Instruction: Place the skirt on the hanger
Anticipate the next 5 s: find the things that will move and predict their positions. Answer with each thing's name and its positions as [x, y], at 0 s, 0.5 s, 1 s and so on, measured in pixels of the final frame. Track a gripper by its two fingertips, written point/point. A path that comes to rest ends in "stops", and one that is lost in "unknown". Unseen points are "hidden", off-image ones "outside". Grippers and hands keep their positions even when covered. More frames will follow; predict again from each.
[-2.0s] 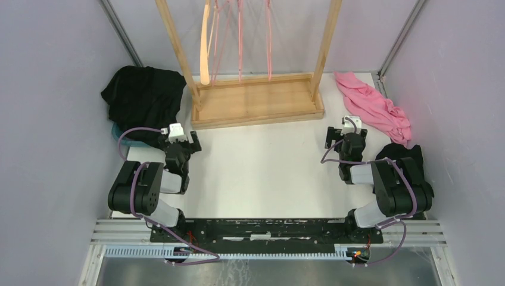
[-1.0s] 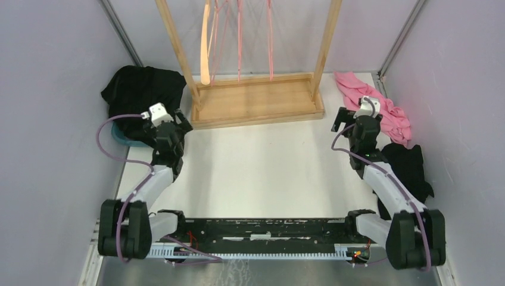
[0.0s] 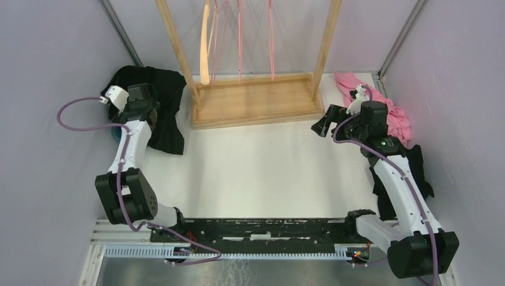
left gripper: [142, 103]/[158, 101] [148, 101]/[162, 99] [151, 99]/[164, 97] [147, 93]/[161, 92] [144, 89]/[158, 87] [140, 86]/[152, 84] [139, 87]/[151, 85] [142, 87]/[155, 85] [143, 90]/[156, 89] [145, 95]/[158, 94] [143, 98]/[154, 98]
right gripper: [312, 127]/[324, 136] [306, 134]/[319, 141] [299, 139]/[314, 144] [293, 138]/[308, 144] [290, 139]/[305, 144] [286, 140]/[301, 143] [282, 140]/[298, 144] [282, 144]/[297, 148] [279, 148]/[294, 151] [275, 151]/[289, 153] [270, 155]/[285, 156]

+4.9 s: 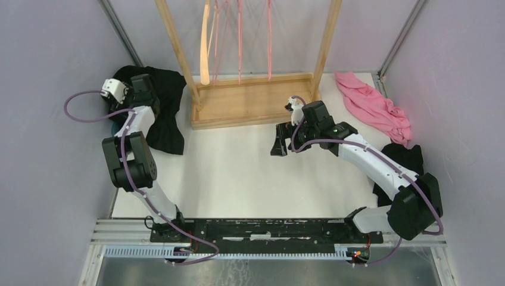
black pleated skirt: [148, 104] [148, 104] [148, 104] [150, 104] [155, 103] [171, 114] [179, 127] [174, 129] [174, 129] [174, 130] [176, 134]
small black garment: hidden hidden hidden hidden hidden [205, 131] [215, 158] [219, 182] stops
left gripper: [145, 98]/[157, 98] [128, 96]/[138, 95] [135, 95]/[144, 94] [146, 96]/[153, 94] [150, 92]/[154, 91] [179, 95]/[181, 97] [197, 120]/[199, 123] [208, 159]/[209, 162] [193, 170]/[193, 174] stops
right gripper: [271, 154]/[286, 156] [267, 159]/[281, 158] [261, 162]/[274, 161] [260, 161]/[273, 163] [266, 161]/[279, 165] [270, 160]/[283, 166] [269, 160]/[283, 166] [257, 159]/[270, 162] [222, 141]/[235, 141] [207, 129]/[218, 130] [219, 143]/[223, 146]

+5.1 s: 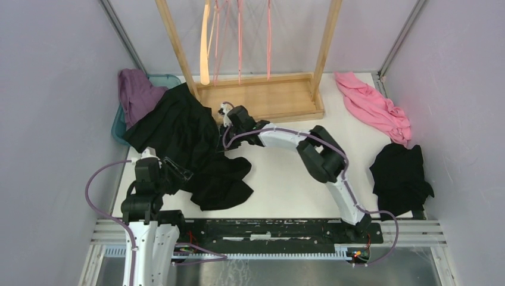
black pleated skirt: [177, 134] [218, 137] [272, 142] [282, 149] [286, 156] stops
small black garment: [219, 182] [239, 186] [245, 190] [245, 190] [245, 190] [240, 177] [231, 161] [202, 142] [198, 162] [198, 163] [170, 141]
wooden hanger: [207, 41] [207, 41] [207, 41] [214, 38] [220, 34] [221, 33] [222, 33] [221, 34] stops
pink wire hanger: [270, 38] [279, 32] [277, 30] [272, 34] [267, 37] [264, 37] [262, 37] [264, 37] [268, 37] stops
left gripper: [192, 172]/[192, 175] [193, 170]/[193, 174] [197, 168]/[194, 173] [201, 147]/[220, 168] [228, 141]/[239, 168] [232, 138]/[237, 154] [227, 132]/[228, 137] [195, 109]/[197, 113] [190, 111]/[201, 117] [210, 150]/[219, 147] [178, 123]/[186, 121]
right gripper: [220, 145]/[223, 148] [255, 116]/[259, 120] [293, 120]/[296, 124] [293, 132]/[300, 135] [288, 147]/[300, 149] [293, 147]/[305, 149] [298, 145]/[309, 148] [295, 145]/[307, 149] [293, 147]/[305, 150] stops

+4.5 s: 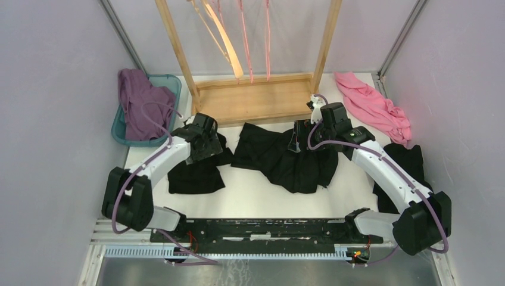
black pleated skirt: [286, 156] [286, 156] [286, 156] [286, 156] [286, 156] [287, 156] [286, 156] [281, 153] [271, 156] [259, 169] [255, 173]
small black garment: [198, 163] [170, 141] [141, 119] [140, 152] stops
pink wire hanger: [267, 37] [270, 36] [273, 35] [275, 33] stops
left gripper: [210, 150]/[219, 147] [178, 123]/[186, 121] [146, 95]/[153, 95] [149, 109]/[162, 109] [211, 119]/[216, 141] [278, 146]/[276, 166] [302, 149]/[299, 161] [279, 145]/[278, 152] [255, 145]/[255, 151] [244, 157]/[242, 166] [240, 167]/[239, 180]
right gripper: [289, 149]/[301, 152] [290, 149]/[302, 152] [290, 150]/[303, 153] [296, 148]/[308, 153] [328, 141]/[338, 146] [333, 134]/[344, 142] [333, 128]/[343, 138] [336, 127]/[346, 136] [328, 134]/[339, 142] [301, 156]/[313, 162] [286, 173]/[294, 189]

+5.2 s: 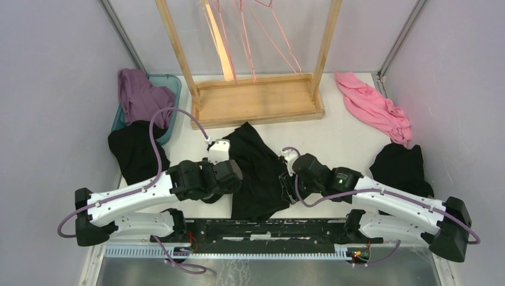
black pleated skirt: [255, 173] [252, 173] [249, 172] [248, 171] [248, 170] [250, 164] [257, 149] [259, 153] [257, 151] [255, 150] [255, 147]
left gripper: [240, 170]/[238, 184] [248, 184]/[247, 198] [256, 198]/[256, 211] [259, 196]/[259, 207] [259, 186]/[259, 193] [261, 166]/[261, 170] [268, 129]/[266, 134] [264, 127]/[262, 132] [263, 125]/[261, 129] [262, 123]/[260, 128] [260, 121]/[258, 126]
right gripper: [281, 180]/[287, 202] [278, 180]/[284, 202] [275, 180]/[282, 202] [278, 181]/[285, 203] [284, 181]/[290, 203] [288, 182]/[294, 204] [292, 180]/[298, 201] [303, 172]/[309, 188] [297, 174]/[305, 189] [293, 176]/[299, 190] [290, 175]/[295, 187]

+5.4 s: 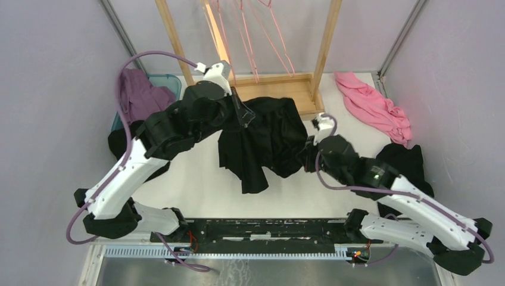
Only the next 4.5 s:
black pleated skirt: [262, 139] [253, 147] [262, 153] [262, 130] [260, 108] [259, 129] [259, 157] [260, 163] stops
left gripper: [255, 115]/[253, 119] [211, 129]/[211, 133] [231, 138]/[230, 141] [239, 111]/[238, 114] [233, 99]/[232, 102] [228, 141]/[227, 144] [212, 164]/[229, 174] [202, 155]/[230, 174] [205, 153]/[230, 174] [205, 150]/[229, 171]
right gripper: [301, 157]/[305, 162] [317, 122]/[318, 127] [320, 122]/[322, 126] [316, 99]/[318, 104] [322, 91]/[324, 95] [321, 139]/[321, 144] [313, 166]/[315, 181] [304, 161]/[309, 175] [286, 140]/[295, 148] [264, 100]/[275, 110]

